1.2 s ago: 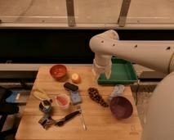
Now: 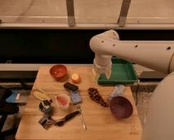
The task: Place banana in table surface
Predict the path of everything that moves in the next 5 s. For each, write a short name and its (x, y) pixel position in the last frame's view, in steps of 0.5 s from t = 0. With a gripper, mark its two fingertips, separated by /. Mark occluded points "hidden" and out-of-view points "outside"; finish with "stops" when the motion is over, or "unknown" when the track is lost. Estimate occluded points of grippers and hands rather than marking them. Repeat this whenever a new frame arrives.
robot's right gripper: (95, 81)/(109, 77) (95, 81)/(109, 77) (95, 81)/(109, 77) (85, 80)/(98, 74) (64, 81)/(75, 72) (55, 83)/(65, 73) (54, 84)/(64, 74) (41, 86)/(51, 76) (34, 92)/(43, 81) (39, 96)/(48, 87) (39, 99)/(48, 90)

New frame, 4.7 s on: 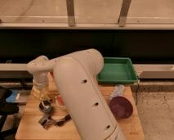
yellow banana: (41, 95) (41, 95) (40, 96) (39, 91) (38, 79) (36, 70) (38, 75) (41, 81) (42, 88) (43, 93) (44, 93)
robot's right gripper: (39, 97)/(48, 88) (40, 100)/(46, 93) (42, 97)/(43, 96) (42, 91)/(44, 90) (41, 78)/(42, 77) (39, 66)/(40, 65) (41, 70)/(42, 68) (44, 79)/(45, 77) (43, 87)/(44, 86) (41, 94)/(49, 87) (39, 96)/(51, 86)

